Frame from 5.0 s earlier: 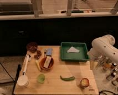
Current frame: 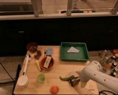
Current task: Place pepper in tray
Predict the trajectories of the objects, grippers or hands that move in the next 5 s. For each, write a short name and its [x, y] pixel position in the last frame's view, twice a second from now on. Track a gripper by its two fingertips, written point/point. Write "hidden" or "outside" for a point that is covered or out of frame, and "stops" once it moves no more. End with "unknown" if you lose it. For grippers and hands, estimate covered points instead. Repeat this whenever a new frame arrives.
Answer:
shiny metal cup: [75, 82] [75, 82] [75, 82] [75, 82] [75, 83] [75, 84] [75, 85] [75, 86] [76, 87] stops
robot gripper: [82, 88]/[84, 86] [82, 90]/[83, 88] [81, 92]/[83, 91] [81, 94]/[83, 93] [82, 94]/[84, 93] [83, 94]/[84, 94] [81, 94]/[83, 93] [81, 93]/[83, 91] [81, 91]/[83, 90] [81, 89]/[82, 88] [81, 87]/[82, 86]

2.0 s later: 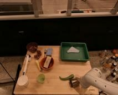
shiny metal cup: [75, 83] [75, 84] [75, 85] [75, 86] [76, 87] [76, 88] [76, 87] [76, 89] [78, 92] hidden hidden
robot gripper: [82, 94]/[84, 93] [83, 94]/[84, 94] [81, 94]/[83, 93] [81, 93]/[83, 91] [81, 91]/[83, 90] [81, 89]/[82, 88] [81, 87]/[82, 86] [80, 86]/[82, 85] [79, 88]/[81, 87] [78, 89]/[80, 88] [76, 88]/[78, 87]

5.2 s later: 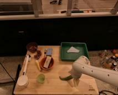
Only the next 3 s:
green chili pepper: [66, 79] [66, 79] [66, 79] [67, 78] [68, 78] [69, 78] [69, 78]
robot gripper: [75, 87]/[78, 86] [73, 85]/[76, 84] [71, 83]/[76, 84] [72, 82]/[76, 83] [72, 80]/[75, 83] [72, 79]/[75, 82] [72, 78]/[75, 82]

